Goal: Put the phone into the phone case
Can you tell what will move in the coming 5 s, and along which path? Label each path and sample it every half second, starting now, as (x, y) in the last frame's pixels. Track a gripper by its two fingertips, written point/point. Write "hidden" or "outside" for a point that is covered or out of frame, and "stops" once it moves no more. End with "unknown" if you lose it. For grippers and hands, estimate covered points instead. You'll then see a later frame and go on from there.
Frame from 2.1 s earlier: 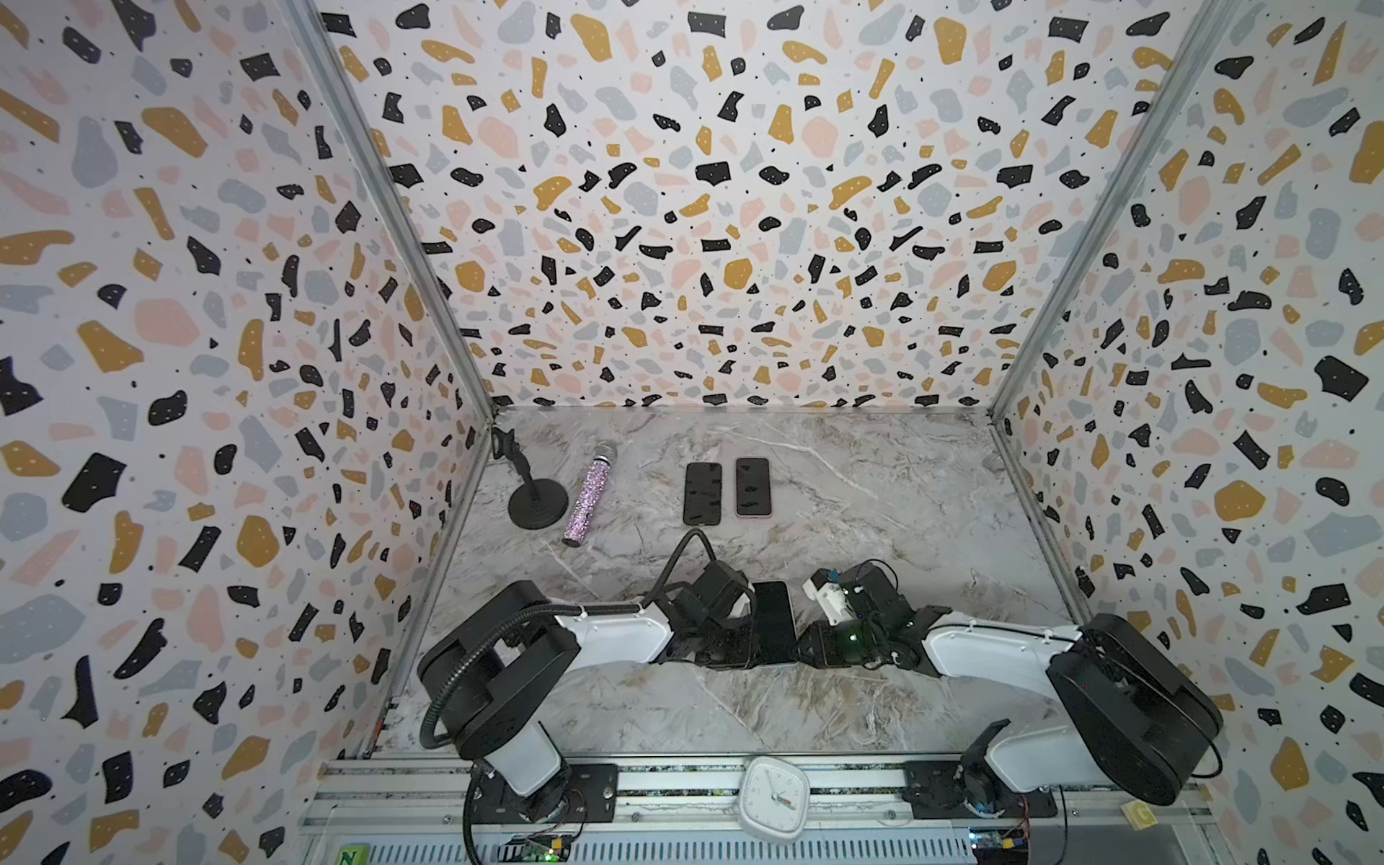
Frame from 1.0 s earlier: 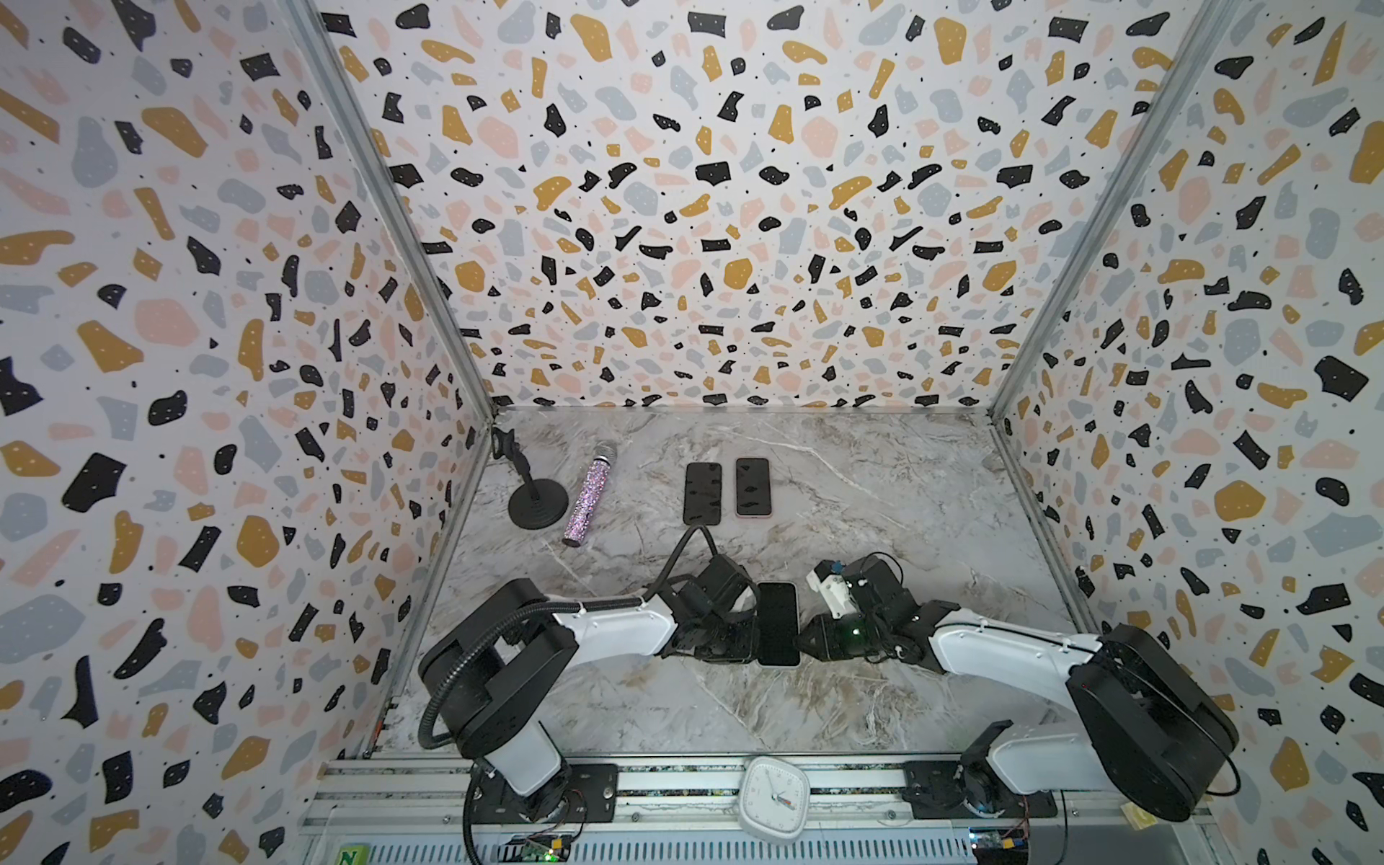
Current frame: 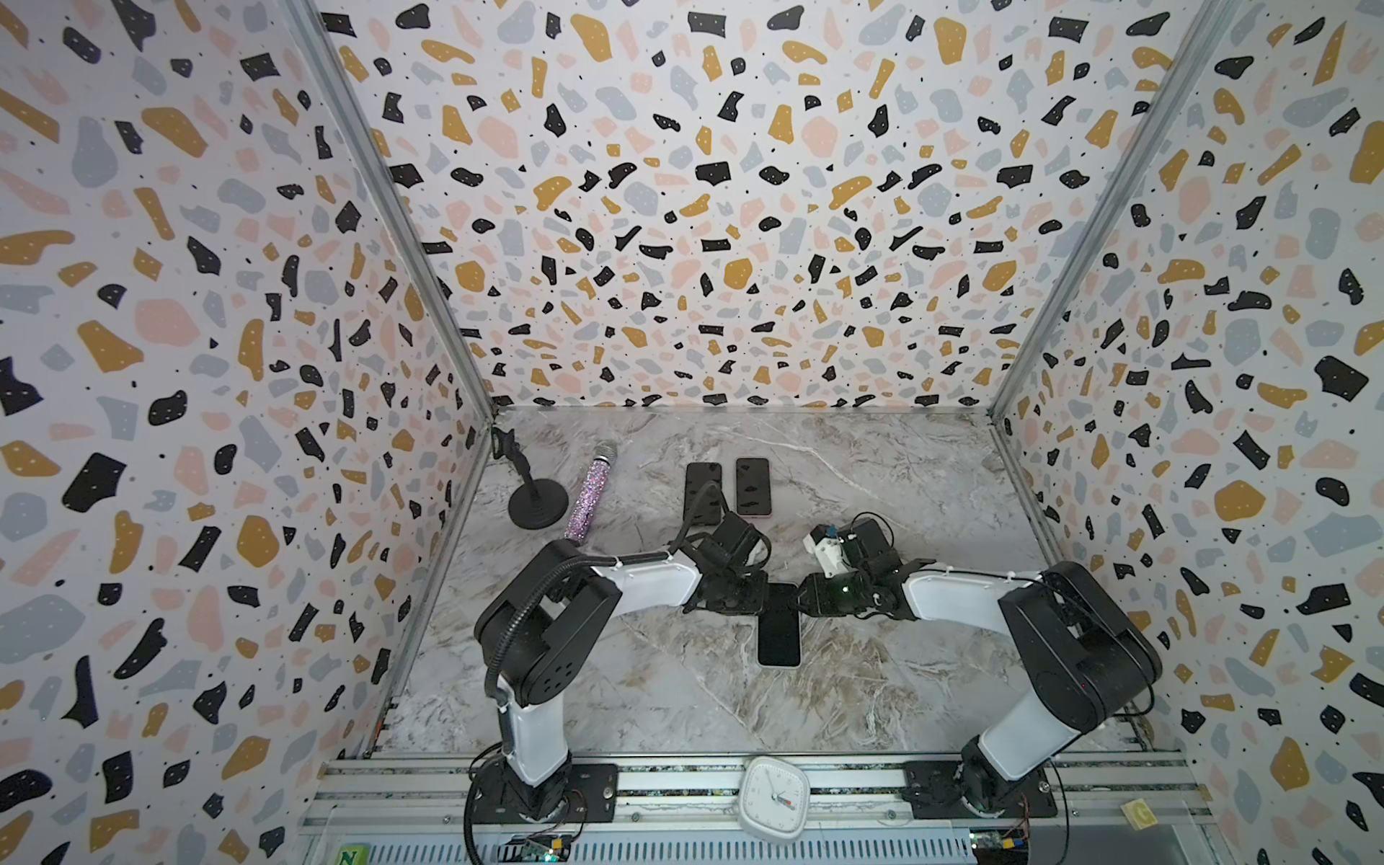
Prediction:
black phone in case: (778, 623) (778, 623) (778, 623) (778, 623) (778, 623) (778, 623) (778, 623) (778, 623) (778, 623) (782, 614) (790, 586)
left gripper: (765, 603)/(765, 593) (763, 601)/(763, 590) (768, 605)/(768, 595) (784, 631)/(764, 625) (797, 645)/(762, 639) (810, 657)/(759, 649) (811, 661)/(755, 652) (809, 664)/(750, 653) (809, 664)/(750, 653) (811, 654)/(754, 644) (817, 622)/(763, 615)
right gripper: (794, 599)/(798, 588) (796, 595)/(800, 584) (789, 590)/(794, 580) (827, 598)/(813, 576) (842, 605)/(830, 579) (852, 613)/(847, 583) (857, 613)/(853, 583) (861, 612)/(856, 582) stops

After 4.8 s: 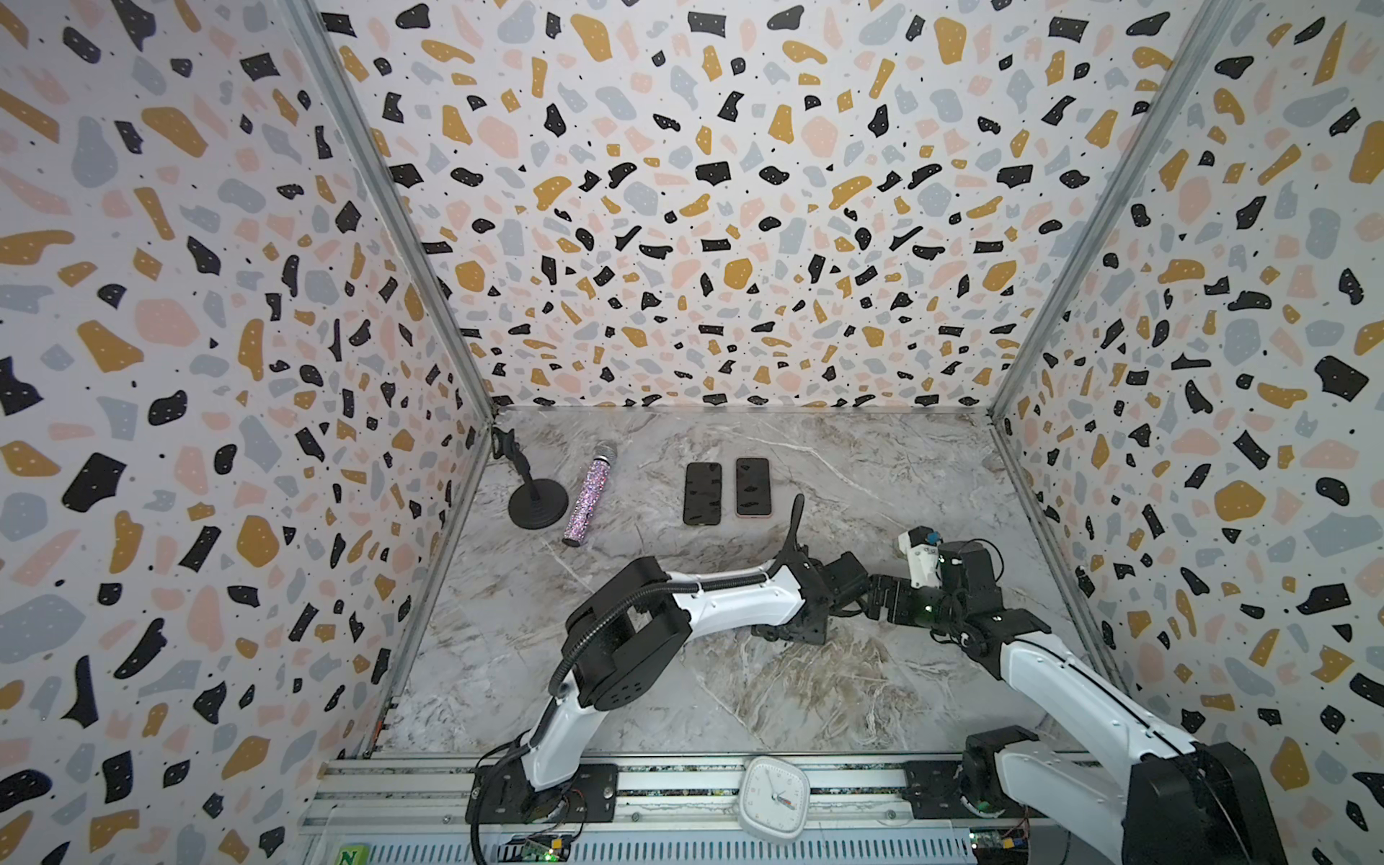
black phone in case: (787, 601) (794, 564) (800, 528) (804, 513) (806, 500) (807, 495) stops
left gripper: (815, 638)/(759, 629) (821, 598)/(769, 593) (826, 558)/(778, 556) (828, 541)/(780, 539) (830, 528)/(782, 528) (831, 523)/(784, 523) (832, 520)/(785, 520) (833, 518)/(785, 518) (834, 516)/(785, 516) (837, 511)/(785, 513) (809, 512)/(769, 514)
right gripper: (867, 610)/(861, 580) (870, 610)/(857, 580) (874, 610)/(854, 580) (875, 612)/(856, 581) (876, 615)/(856, 585) (877, 616)/(857, 586) (878, 616)/(858, 586) (878, 616)/(858, 586) (878, 616)/(858, 586) (879, 614)/(860, 583) (889, 590)/(880, 558)

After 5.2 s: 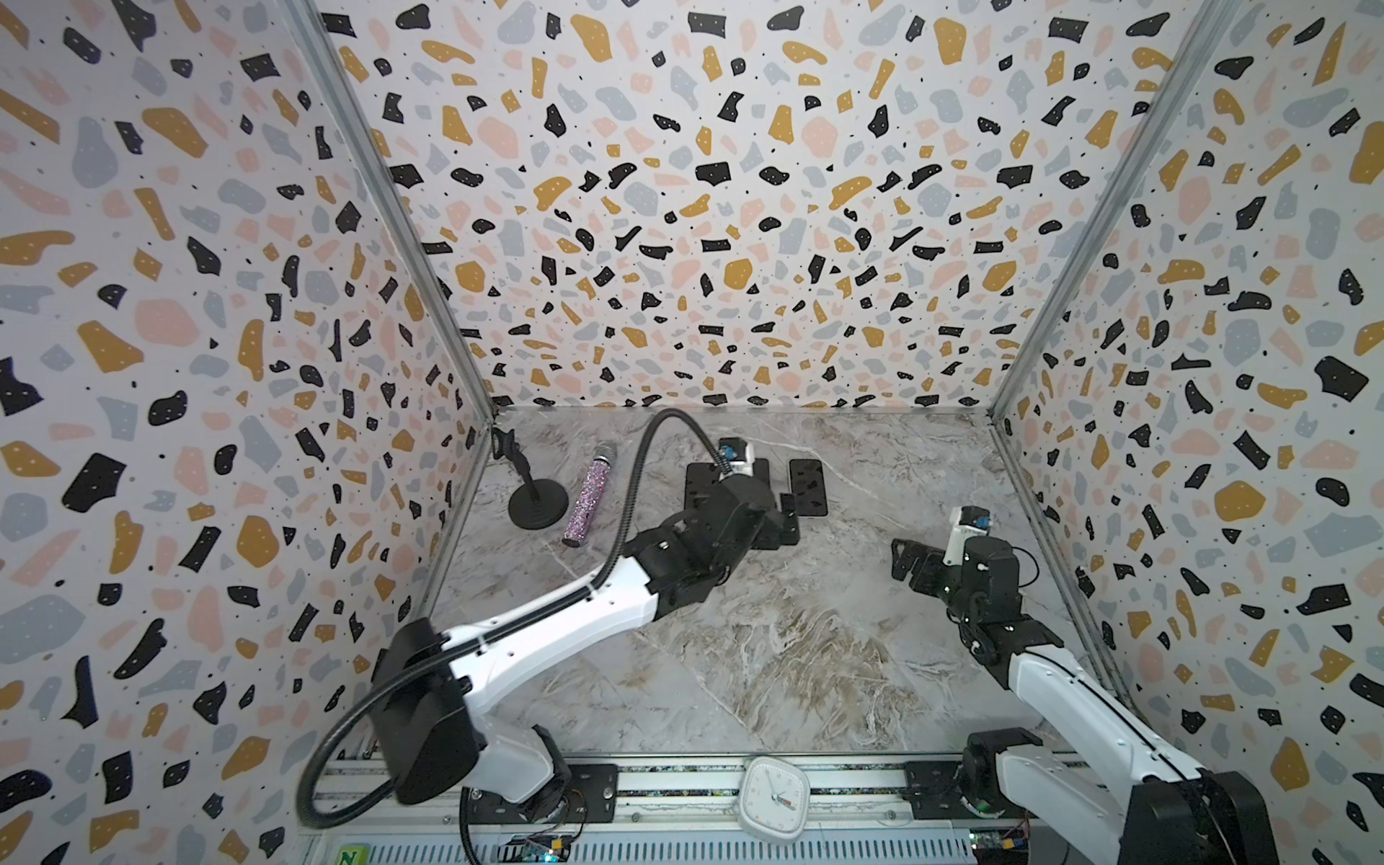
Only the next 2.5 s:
left gripper: (789, 515)/(759, 515) (668, 540)/(610, 540) (593, 546)/(526, 549) (579, 541)/(518, 552) (575, 540)/(510, 555) (573, 537)/(505, 547)

